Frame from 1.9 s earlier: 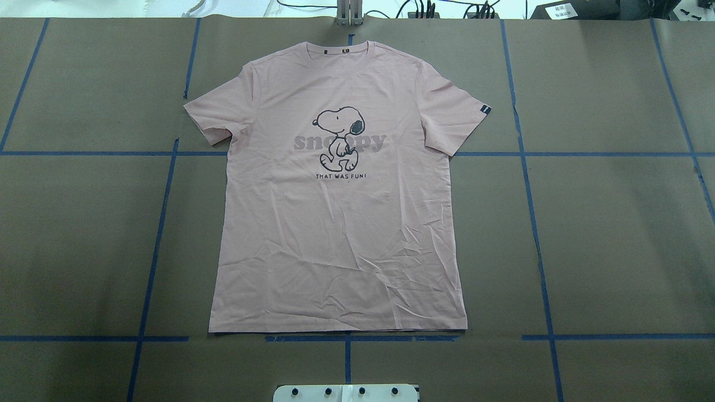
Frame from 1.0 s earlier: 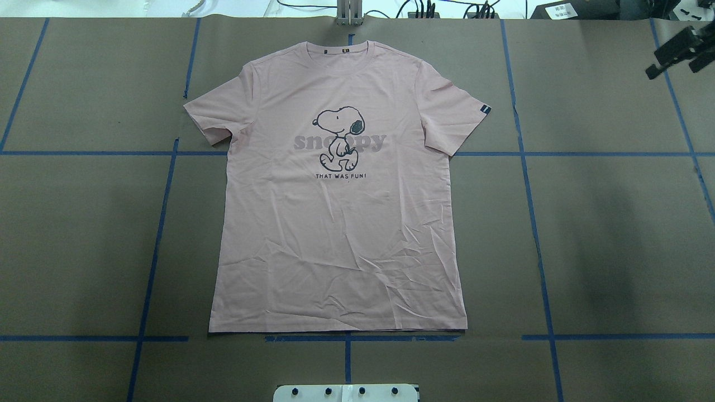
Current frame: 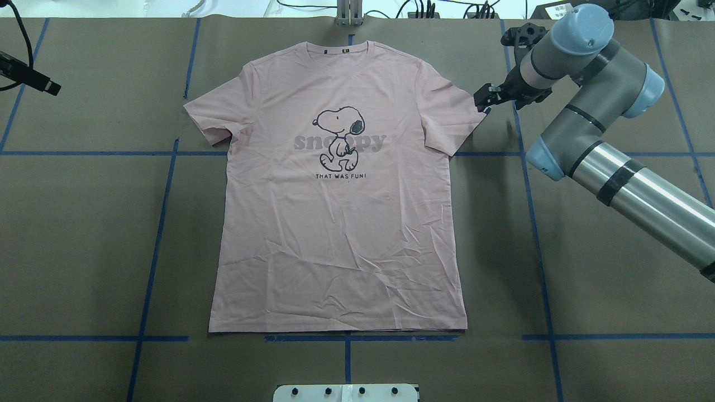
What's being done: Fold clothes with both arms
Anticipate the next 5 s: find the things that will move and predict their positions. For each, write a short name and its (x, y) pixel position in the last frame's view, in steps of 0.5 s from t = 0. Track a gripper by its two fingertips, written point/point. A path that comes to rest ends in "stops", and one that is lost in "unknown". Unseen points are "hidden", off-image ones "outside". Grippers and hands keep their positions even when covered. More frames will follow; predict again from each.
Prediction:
robot's left gripper: (24, 74)/(58, 91) (26, 73)/(60, 91) (25, 74)/(59, 92) (25, 74)/(59, 92) (25, 75)/(58, 93) (25, 75)/(58, 93) (24, 76)/(58, 94) (26, 74)/(60, 92) (38, 70)/(73, 86) (114, 79)/(152, 82) (160, 91)/(197, 90)
robot's right gripper: (479, 109)/(514, 107) (468, 113)/(502, 110) (468, 113)/(500, 110) (471, 112)/(492, 110) (478, 110)/(479, 110) (454, 100)/(455, 100) (400, 102)/(400, 102) (380, 101)/(381, 101) (361, 104)/(387, 102) (375, 111)/(417, 114) (432, 110)/(477, 115)

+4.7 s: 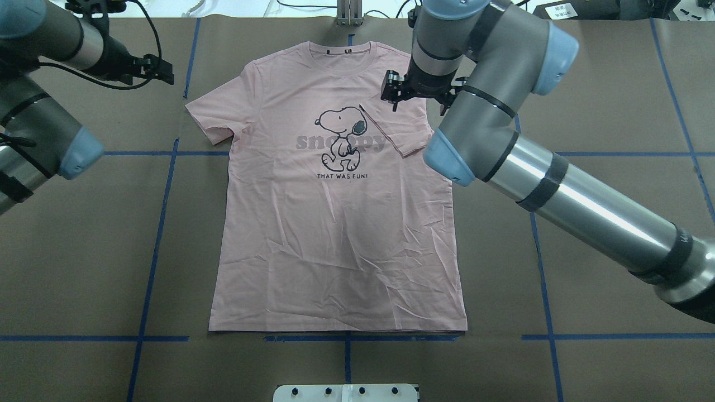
robot's left gripper: (137, 82)/(175, 81) (168, 98)/(204, 97) (178, 107)/(209, 107) (186, 109)/(206, 110) (198, 107)/(199, 107) (227, 90)/(227, 90) (282, 94)/(282, 94) (293, 94)/(295, 94) (287, 94)/(319, 85) (241, 127)/(279, 119) (184, 166)/(226, 162)
robot's right gripper: (398, 109)/(441, 113) (447, 110)/(492, 115) (457, 112)/(502, 115) (457, 113)/(502, 116) (455, 114)/(500, 117) (454, 117)/(499, 120) (455, 121)/(500, 124) (456, 125)/(500, 127) (457, 129)/(500, 131) (460, 176)/(504, 181) (435, 261)/(480, 269)

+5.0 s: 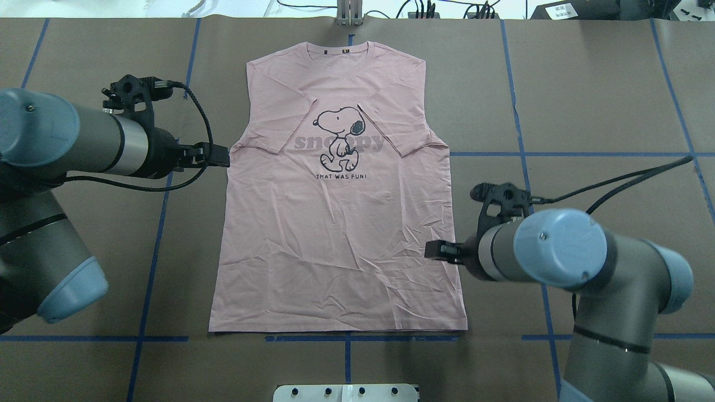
robot's left gripper: (187, 164)/(229, 160) (174, 174)/(216, 170) (174, 174)/(216, 170) (175, 175)/(217, 171) (176, 175)/(218, 171) (177, 175)/(219, 171) (185, 200)/(227, 190) (195, 297)/(237, 279) (198, 324)/(238, 303) (196, 328)/(235, 308) (198, 333)/(236, 315)
robot's right gripper: (437, 255)/(482, 262) (438, 307)/(482, 315) (445, 316)/(489, 324) (446, 322)/(486, 329) (459, 326)/(470, 328) (464, 325)/(464, 325) (462, 322)/(463, 322) (461, 321)/(461, 321) (460, 317)/(460, 317) stops

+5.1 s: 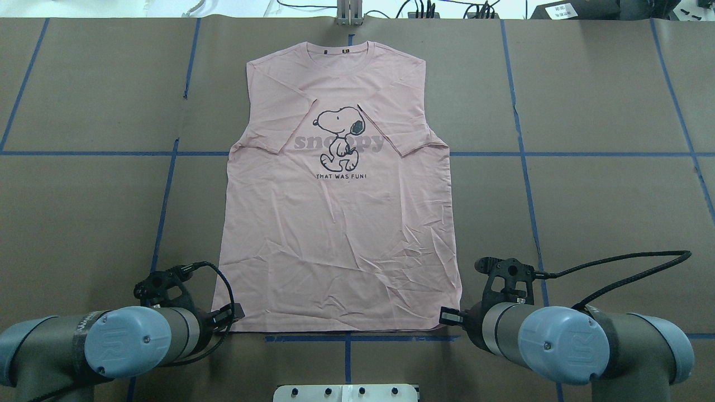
pink Snoopy T-shirt: (338, 192) (338, 192) (338, 192) (340, 196) (342, 203) (344, 246) (342, 243) (340, 209) (336, 189) (334, 178) (334, 173)
robot's left gripper: (198, 334)/(236, 315) (201, 334)/(235, 317) (216, 328)/(231, 321) (227, 323)/(228, 322) (225, 329)/(226, 328) (207, 385)/(208, 385) (209, 372)/(210, 372) (209, 254)/(210, 254) (220, 166)/(221, 166) (214, 135)/(214, 135) (215, 126)/(216, 126)
robot's right gripper: (457, 316)/(458, 316) (457, 316)/(458, 316) (458, 316)/(458, 316) (459, 314)/(459, 314) (474, 322)/(475, 323) (501, 381)/(502, 381) (488, 345)/(488, 345) (463, 223)/(464, 223) (435, 120)/(435, 120) (436, 99)/(437, 99) (441, 94)/(441, 94)

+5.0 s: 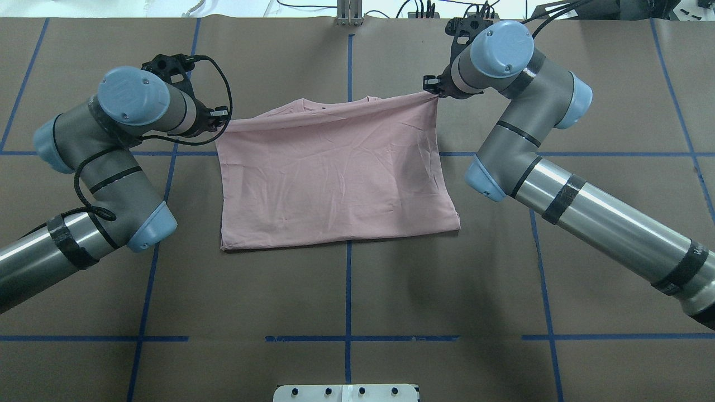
pink Snoopy T-shirt: (334, 173) (334, 174) (334, 175) (334, 175) (334, 175) (334, 175) (334, 175) (334, 175) (334, 175) (352, 189) (388, 224)
robot's left gripper: (214, 127)/(215, 127) (223, 122)/(223, 122) (211, 126)/(235, 120) (208, 124)/(247, 113) (220, 134)/(258, 120) (227, 144)/(266, 129) (230, 148)/(268, 134) (229, 148)/(267, 134) (229, 148)/(267, 134) (230, 148)/(269, 134) (234, 149)/(273, 135)
robot's right gripper: (442, 94)/(442, 94) (431, 95)/(431, 95) (423, 99)/(433, 100) (418, 120)/(456, 123) (426, 192)/(467, 198) (436, 220)/(477, 225) (437, 221)/(477, 225) (440, 222)/(461, 224) (448, 223)/(449, 223) (461, 231)/(462, 231) (512, 314)/(513, 314)

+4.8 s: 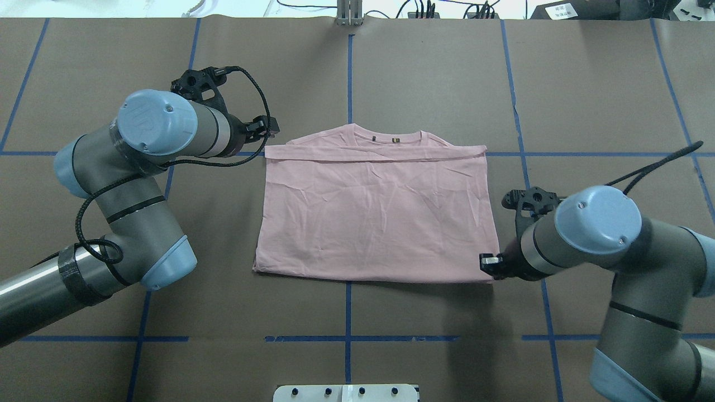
pink Snoopy T-shirt: (378, 209) (406, 251) (425, 279) (425, 279) (425, 279) (425, 279) (425, 279) (425, 279) (425, 279) (409, 272) (389, 257)
robot's left gripper: (233, 147)/(271, 133) (238, 154)/(276, 141) (250, 172)/(289, 158) (270, 247)/(309, 227) (277, 294)/(315, 271) (275, 291)/(311, 270) (277, 290)/(310, 270) (284, 286)/(306, 273) (297, 280)/(298, 280) (286, 252)/(287, 252) (267, 199)/(268, 198)
robot's right gripper: (496, 276)/(497, 276) (519, 387)/(521, 387) (498, 394)/(524, 397) (469, 299)/(514, 311) (457, 254)/(498, 268) (456, 248)/(497, 263) stops

